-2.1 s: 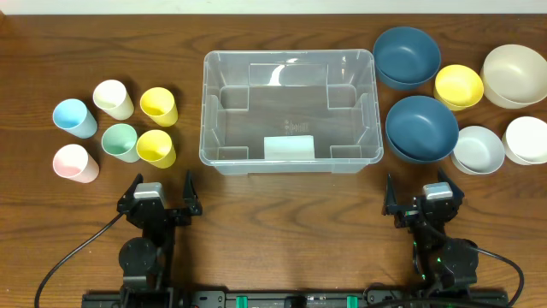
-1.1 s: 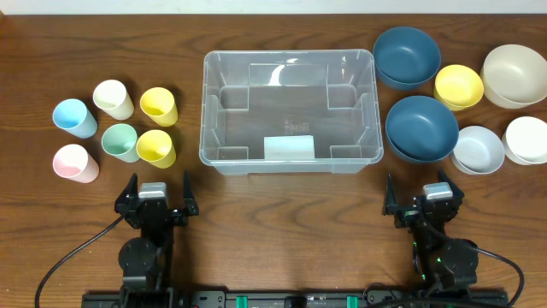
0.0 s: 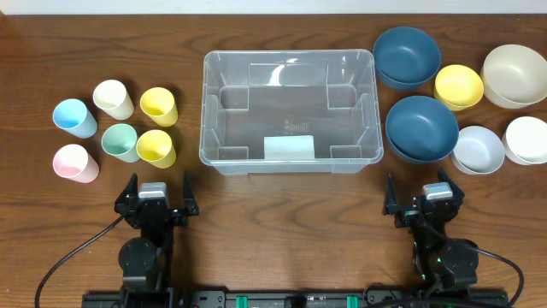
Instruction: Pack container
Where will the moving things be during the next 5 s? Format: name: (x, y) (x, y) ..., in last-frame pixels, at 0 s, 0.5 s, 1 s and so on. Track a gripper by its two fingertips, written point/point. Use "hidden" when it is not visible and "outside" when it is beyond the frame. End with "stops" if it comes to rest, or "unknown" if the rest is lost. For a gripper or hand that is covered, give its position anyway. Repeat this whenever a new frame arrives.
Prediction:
robot's right gripper: (389, 175)/(437, 168) (391, 174)/(439, 168) (381, 183)/(425, 175) (394, 146)/(445, 136) (373, 118)/(418, 115) (436, 119)/(473, 146) (433, 136)/(461, 159) (425, 151)/(446, 170) (431, 158)/(438, 164) (433, 158)/(433, 158) (452, 148)/(452, 148)

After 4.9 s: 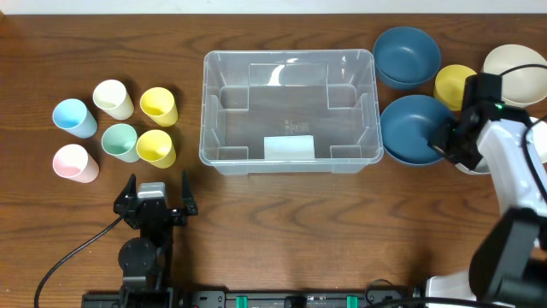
dark blue bowl: (417, 129) (411, 110) (404, 90) (340, 76) (308, 95) (309, 97) (310, 98) (311, 99) (314, 103) stops
robot's right gripper: (445, 153)/(445, 153) (456, 135)/(456, 135) (439, 101)/(439, 101) (374, 85)/(374, 85) (342, 99)/(342, 99) (346, 94)/(346, 94) (343, 102)/(343, 102) (343, 101)/(346, 101) (341, 101)/(350, 101) (340, 88)/(353, 88) (377, 55)/(390, 57)

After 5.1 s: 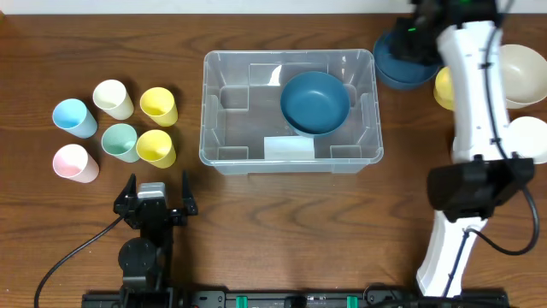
dark blue bowl: (407, 57) (407, 57) (407, 57) (404, 59) (402, 61) (390, 60) (365, 57) (339, 54) (326, 67) (320, 91) (319, 98)
robot's right gripper: (398, 53)/(411, 56) (418, 59)/(428, 65) (412, 80)/(421, 87) (419, 92)/(420, 93) (419, 90)/(419, 90) (447, 62)/(447, 62) (453, 52)/(453, 52) (380, 55)/(380, 55) (359, 76)/(359, 76) (356, 97)/(356, 97) (348, 95)/(361, 97)

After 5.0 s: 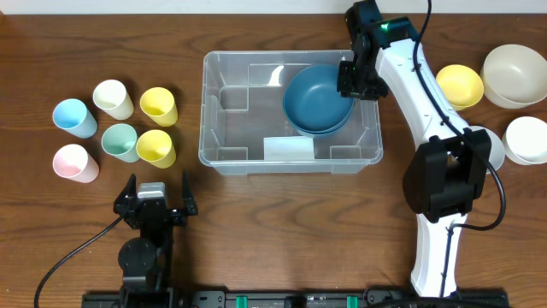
robot's right gripper: (348, 95)/(361, 97) (355, 97)/(355, 97) (354, 97)/(354, 97) (342, 97)/(362, 99) (350, 70)/(368, 72) (452, 49)/(469, 61) (515, 86)/(528, 101) outside (527, 105)/(539, 120) (519, 106)/(530, 119) (507, 102)/(518, 114)

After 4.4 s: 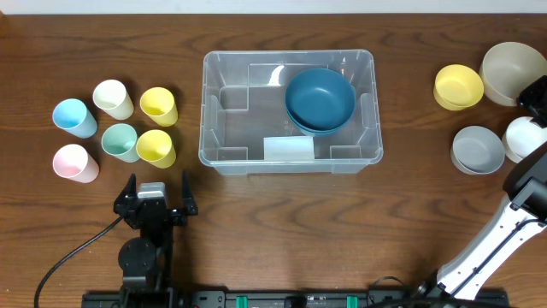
large beige bowl: (514, 74) (513, 72) (512, 70) (512, 70) (512, 70) (510, 73) (506, 76) (506, 75) (518, 50) (431, 17) (375, 32)
small yellow bowl: (458, 87) (458, 87) (458, 87) (458, 87) (458, 87) (455, 89) (451, 91) stops
robot's right gripper: (521, 107)/(532, 120) (509, 104)/(519, 116) (512, 92)/(524, 104) (522, 87)/(533, 98) (526, 84)/(535, 96) (525, 91)/(533, 101) (522, 101)/(526, 106) (526, 105)/(526, 105) outside (470, 18)/(470, 18) (368, 36)/(368, 36)

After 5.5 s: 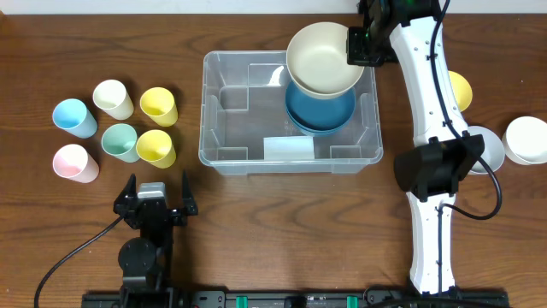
large beige bowl: (326, 60) (319, 75) (321, 81) (321, 97) stops
robot's right gripper: (362, 62)/(362, 62) (356, 76)/(356, 76) (358, 81)/(358, 81) (355, 83)/(363, 82) (356, 73)/(368, 73) (445, 48)/(464, 54) (450, 70)/(465, 77) (470, 86)/(484, 95) (464, 97)/(476, 105) (462, 100)/(472, 106) (463, 101)/(470, 105)

